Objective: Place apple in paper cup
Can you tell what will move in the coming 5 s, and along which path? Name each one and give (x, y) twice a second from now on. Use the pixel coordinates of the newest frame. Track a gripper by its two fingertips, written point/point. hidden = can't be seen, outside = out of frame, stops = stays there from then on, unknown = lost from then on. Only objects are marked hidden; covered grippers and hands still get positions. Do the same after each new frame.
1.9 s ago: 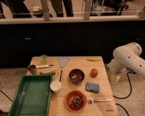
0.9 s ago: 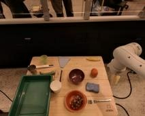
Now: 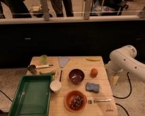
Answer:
robot's right gripper: (112, 84)/(106, 69) (111, 84)/(103, 69) (109, 83)/(100, 69) (107, 82)/(98, 69) (106, 81)/(97, 68) (105, 80)/(96, 68) (105, 80)/(96, 68) (105, 80)/(96, 69) (104, 80)/(95, 69) (104, 80)/(95, 69) (103, 80)/(94, 69)

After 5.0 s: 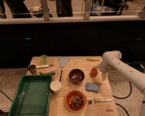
red apple: (94, 73) (94, 72) (96, 72) (97, 74) stops

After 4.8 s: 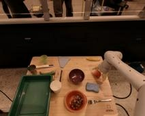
red apple: (97, 74) (97, 74) (97, 75) (99, 76) (99, 75) (97, 75) (96, 75) (94, 75) (92, 76) (89, 76) (86, 76)
robot's right gripper: (103, 81)/(93, 71) (102, 81)/(93, 71) (100, 79)/(95, 74) (99, 77)/(98, 76) (98, 77)/(97, 76) (97, 77)/(96, 76) (95, 77)/(94, 76) (94, 77)/(93, 76) (91, 77)/(90, 77) (89, 78)/(88, 77) (86, 78)/(85, 78)

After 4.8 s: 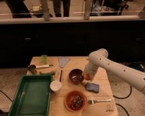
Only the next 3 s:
red apple: (87, 76) (85, 77) (83, 77) (81, 78) (79, 79) (78, 81) (76, 83)
robot's right gripper: (87, 78)/(86, 77) (85, 79)/(84, 78) (82, 79)/(81, 79) (80, 80)/(79, 80) (79, 81)/(78, 81) (77, 82)/(76, 82) (75, 85)/(74, 84)

